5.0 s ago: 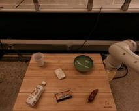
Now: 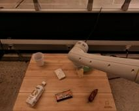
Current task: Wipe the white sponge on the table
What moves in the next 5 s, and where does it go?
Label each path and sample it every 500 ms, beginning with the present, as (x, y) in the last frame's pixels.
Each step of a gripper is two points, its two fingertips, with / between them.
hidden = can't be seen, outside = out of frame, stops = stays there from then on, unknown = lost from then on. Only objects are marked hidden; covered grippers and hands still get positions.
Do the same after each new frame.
robot's right gripper: (80, 77)/(74, 63) (75, 75)/(69, 62) (72, 75)/(65, 63) (68, 76)/(61, 64) (67, 77)/(60, 66) (64, 76)/(60, 70) (65, 78)/(58, 68) (65, 77)/(54, 68) (64, 75)/(52, 71) (66, 73)/(53, 71) (68, 73)/(55, 71)

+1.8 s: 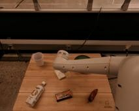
white sponge: (60, 74) (60, 74) (60, 74) (60, 74) (60, 74) (60, 74) (60, 74) (60, 74) (60, 74) (60, 76) (59, 79)
robot's right gripper: (68, 77)/(60, 65) (64, 76)/(60, 69) (64, 77)/(59, 69) (65, 77)/(56, 67) (64, 76)/(52, 70) (65, 74)/(52, 72) (67, 72)/(54, 70) (68, 74)/(55, 72) (67, 74)/(55, 73) (63, 75)/(58, 74) (59, 78)/(59, 78)

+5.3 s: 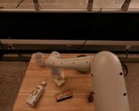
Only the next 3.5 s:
white sponge: (59, 80) (60, 85) (64, 85) (65, 81) (65, 76) (59, 76) (56, 80) (57, 83)
robot's right gripper: (58, 79)/(57, 79) (59, 82)/(58, 82) (63, 82)/(62, 82) (64, 79)/(63, 79) (64, 74)/(63, 74) (58, 74)/(57, 74) (54, 78)/(53, 78) (57, 80)/(56, 80)

